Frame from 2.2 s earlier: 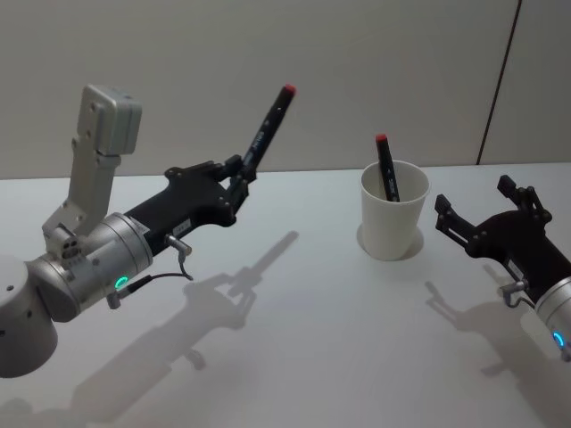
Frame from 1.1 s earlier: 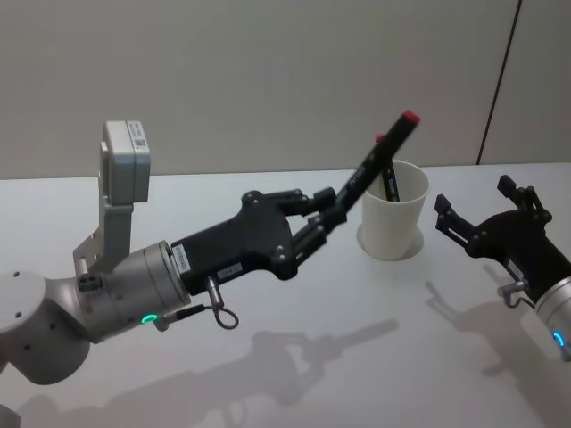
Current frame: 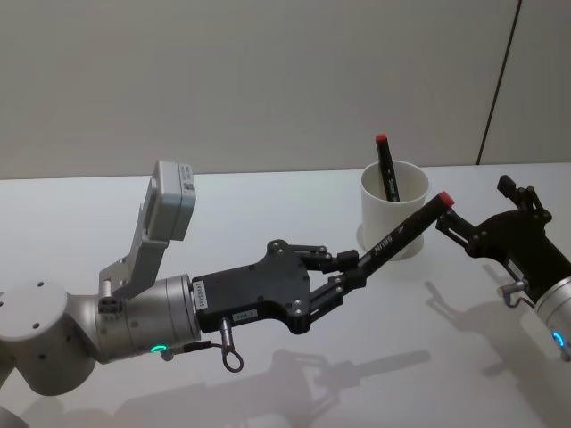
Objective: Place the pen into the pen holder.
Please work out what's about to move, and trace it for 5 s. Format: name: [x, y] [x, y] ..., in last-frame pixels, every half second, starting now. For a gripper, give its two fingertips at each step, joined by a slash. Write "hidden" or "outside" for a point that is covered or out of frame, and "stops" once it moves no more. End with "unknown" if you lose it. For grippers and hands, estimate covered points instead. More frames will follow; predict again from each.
robot's right gripper: [439, 198]/[499, 179] [432, 196]/[491, 176] [437, 211]/[492, 187] [453, 243]/[502, 215] [446, 269]/[484, 239] [435, 274]/[463, 247] [421, 258]/[441, 239] [398, 249]/[416, 232] [385, 240]/[405, 223] [383, 242]/[406, 220] [385, 236]/[410, 214]

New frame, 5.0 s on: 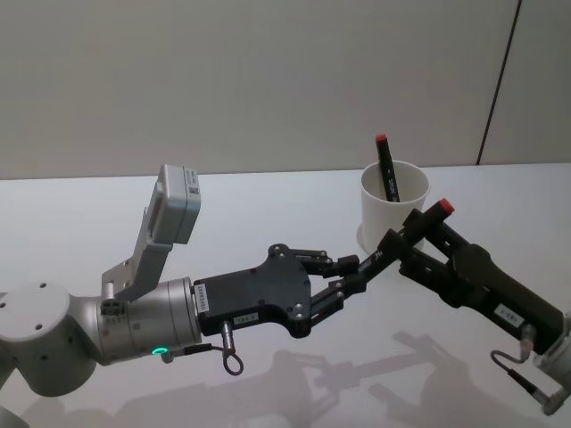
black marker pen with red ends: [401, 243] [401, 243] [401, 243] [401, 250] [401, 262] [403, 267] [418, 256] [450, 225] [465, 182] [453, 147] [435, 119]
robot's left gripper: [359, 266]/[364, 278] [359, 267]/[364, 278] [359, 267]/[364, 278] [359, 267]/[364, 278] [358, 258]/[371, 286] [352, 245]/[378, 301] stops
robot's right gripper: [385, 236]/[410, 214] [386, 228]/[410, 209] [392, 221]/[404, 211] [397, 219]/[403, 214] [398, 218]/[404, 214] [397, 219]/[404, 214] [410, 211]/[417, 206] [450, 183]/[458, 179] [467, 136]/[478, 132] [446, 105]/[459, 99] [425, 79]/[440, 72]

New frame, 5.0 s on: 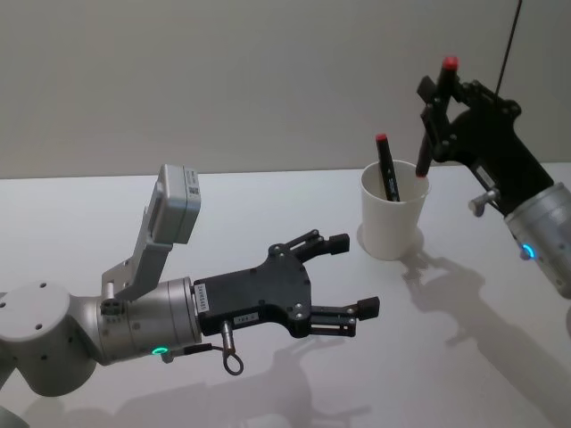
black marker pen with red ends: [435, 119] [419, 113] [402, 129] [382, 152] [381, 185] [382, 197] [389, 204] stops
robot's left gripper: [351, 243]/[378, 304] [350, 243]/[378, 304] [350, 243]/[378, 304] [350, 243]/[378, 304] [350, 243]/[378, 304] [350, 243]/[378, 304] [351, 243]/[378, 304] [348, 239]/[377, 298] [330, 217]/[368, 268] [309, 197]/[353, 241] [283, 178]/[333, 216]
robot's right gripper: [425, 79]/[440, 72] [408, 73]/[423, 65] [388, 91]/[402, 85] [369, 111]/[382, 105] [352, 121]/[385, 107] [347, 125]/[401, 103] [394, 116]/[452, 100] [413, 124]/[472, 109] [428, 161]/[488, 145] [439, 194]/[499, 175] [439, 198]/[500, 179]

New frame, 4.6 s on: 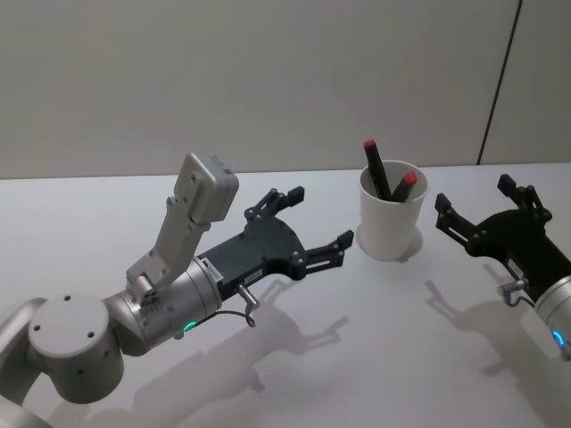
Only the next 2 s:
robot's left gripper: [304, 193]/[350, 236] [278, 174]/[328, 211] [251, 158]/[306, 190] [237, 150]/[294, 180] [237, 150]/[294, 179]

